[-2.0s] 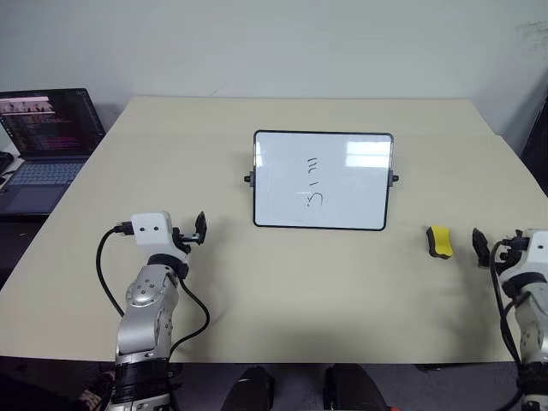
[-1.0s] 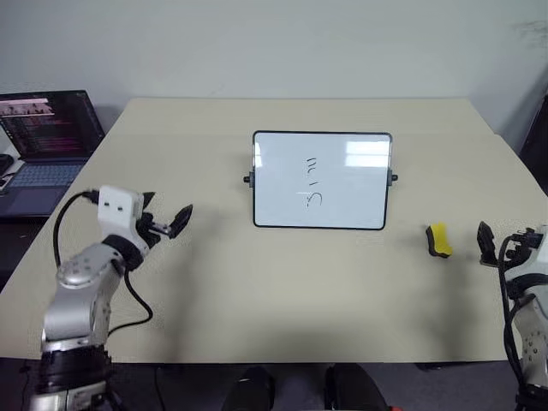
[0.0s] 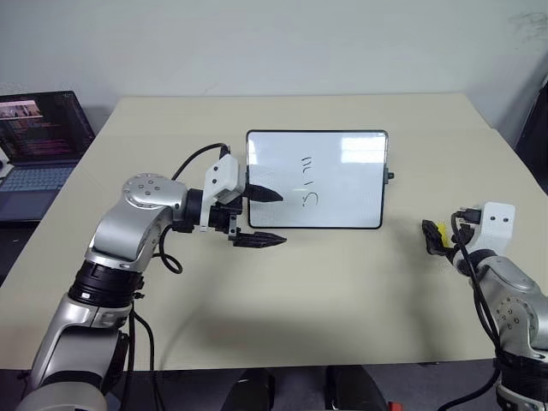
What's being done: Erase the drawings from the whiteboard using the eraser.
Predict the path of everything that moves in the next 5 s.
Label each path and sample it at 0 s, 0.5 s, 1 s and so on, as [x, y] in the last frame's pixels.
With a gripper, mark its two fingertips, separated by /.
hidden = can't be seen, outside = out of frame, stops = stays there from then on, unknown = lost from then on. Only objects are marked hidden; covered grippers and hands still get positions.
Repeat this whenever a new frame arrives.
yellow and black eraser: [438, 238] [438, 238] [443, 238] [444, 231] [401, 197] [327, 154] [306, 148] [297, 166] [295, 131] [306, 122] [320, 146]
black-framed whiteboard: [317, 179] [317, 179] [317, 179] [317, 179] [317, 179] [314, 177] [308, 177] [301, 180] stops
left gripper: [287, 240]/[283, 199] [286, 240]/[282, 201] [287, 240]/[282, 201] [283, 232]/[274, 195] [272, 207]/[254, 178] [265, 192]/[243, 169] [260, 199]/[239, 176] [256, 203]/[234, 179] [255, 212]/[232, 189] stops
right gripper: [423, 220]/[461, 223] [422, 221]/[459, 224] [430, 224]/[455, 225] [431, 219]/[452, 218] [385, 189]/[403, 182] [313, 151]/[326, 138] [295, 146]/[306, 134] [287, 165]/[297, 153] [282, 130]/[295, 116] [291, 121]/[305, 107] [304, 143]/[318, 130]

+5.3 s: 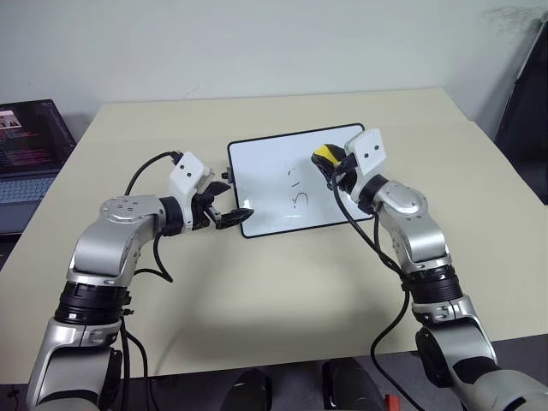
yellow and black eraser: [328, 160] [319, 163] [309, 167] [301, 176] [305, 172] [308, 173] [295, 190] [320, 176] [319, 177] [307, 186] [307, 181]
left gripper: [254, 211]/[231, 187] [256, 213]/[235, 188] [259, 217]/[239, 192] stops
right gripper: [312, 156]/[326, 144] [304, 160]/[317, 147] [295, 165]/[307, 153] [288, 175]/[300, 162] [292, 170]/[303, 157] [294, 171]/[305, 158] [282, 190]/[292, 177] [307, 175]/[319, 164] [307, 175]/[318, 164] [295, 185]/[306, 174] [293, 180]/[306, 167]

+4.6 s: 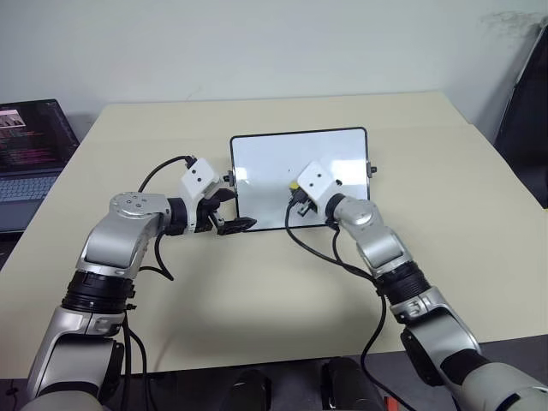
yellow and black eraser: [301, 190] [308, 179] [310, 187] [299, 197] [294, 194] [296, 170] [289, 182] [299, 174] [302, 197] [303, 204] [304, 211]
left gripper: [257, 221]/[238, 195] [257, 222]/[238, 196] [260, 227]/[243, 200] [260, 227]/[243, 201] [258, 225]/[239, 199] [256, 222]/[236, 197] [255, 223]/[235, 198] [255, 223]/[235, 198] [263, 241]/[248, 212] [260, 237]/[243, 210] [256, 233]/[238, 207]
right gripper: [289, 189]/[301, 178] [294, 177]/[307, 165] [297, 185]/[309, 173] [286, 196]/[297, 184] [281, 192]/[292, 181] [283, 167]/[294, 157] [277, 182]/[288, 170] [287, 173]/[298, 161] [290, 197]/[301, 184] [291, 204]/[302, 192] [292, 212]/[303, 200]

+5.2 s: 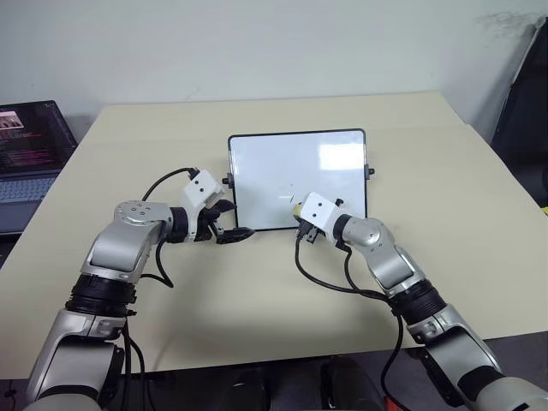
yellow and black eraser: [305, 214] [296, 170] [295, 199] [298, 203] [306, 189] [296, 207] [296, 206] [329, 182] [364, 209] [391, 234] [401, 245]
left gripper: [255, 231]/[236, 205] [255, 231]/[236, 205] [255, 231]/[236, 205] [255, 231]/[237, 205] [255, 230]/[237, 205] [256, 230]/[237, 205] [257, 230]/[238, 205] [260, 230]/[242, 204] [283, 245]/[274, 213] [302, 266]/[301, 229] [310, 274]/[312, 235]
right gripper: [293, 215]/[303, 203] [283, 170]/[295, 157] [284, 199]/[294, 187] [287, 205]/[296, 192] [294, 189]/[304, 177] [284, 209]/[294, 196] [284, 208]/[295, 195] [316, 180]/[328, 168] [351, 203]/[366, 195] [378, 224]/[396, 219] [389, 230]/[412, 227]

